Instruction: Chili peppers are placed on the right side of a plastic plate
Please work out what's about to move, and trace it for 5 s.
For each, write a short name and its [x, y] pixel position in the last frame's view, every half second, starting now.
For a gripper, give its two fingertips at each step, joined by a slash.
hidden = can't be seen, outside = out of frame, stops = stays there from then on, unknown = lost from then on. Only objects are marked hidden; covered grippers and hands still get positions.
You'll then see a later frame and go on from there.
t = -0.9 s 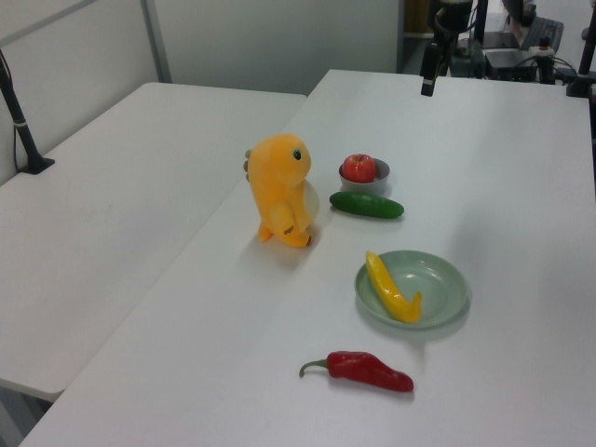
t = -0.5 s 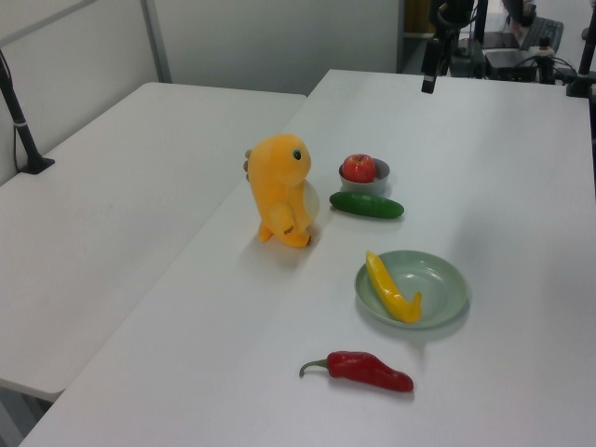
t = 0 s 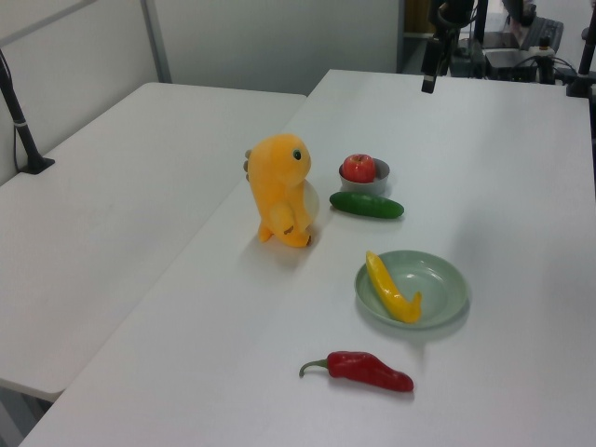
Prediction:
gripper: [442, 74]/[429, 91] [441, 77]/[428, 95] [429, 90]/[417, 107] [421, 105]/[411, 123] [380, 178]/[376, 200] [387, 262]/[373, 290] [385, 325]/[364, 357] [380, 341]/[360, 376] [379, 346]/[360, 382] [366, 368]/[359, 384] [365, 367]/[357, 382]

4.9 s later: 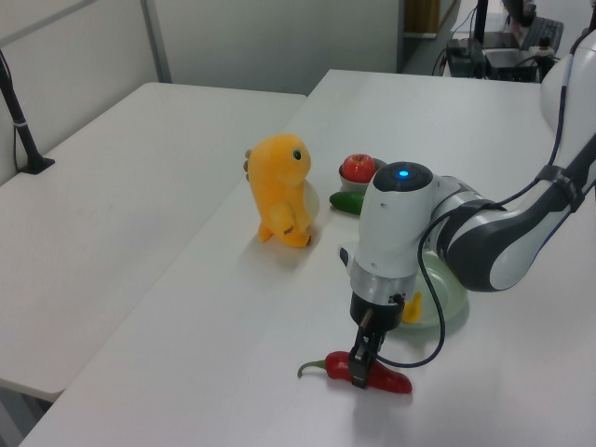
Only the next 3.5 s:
red chili pepper: [361, 372] [352, 298] [379, 229] [401, 224] [414, 229] [417, 240] stops
gripper: [366, 368]/[358, 383] [326, 298]/[316, 310] [384, 225]/[377, 238] [406, 210]/[399, 222] [419, 227]/[413, 239] [427, 226]/[415, 252] [428, 224]/[414, 254] [439, 148]/[423, 174]

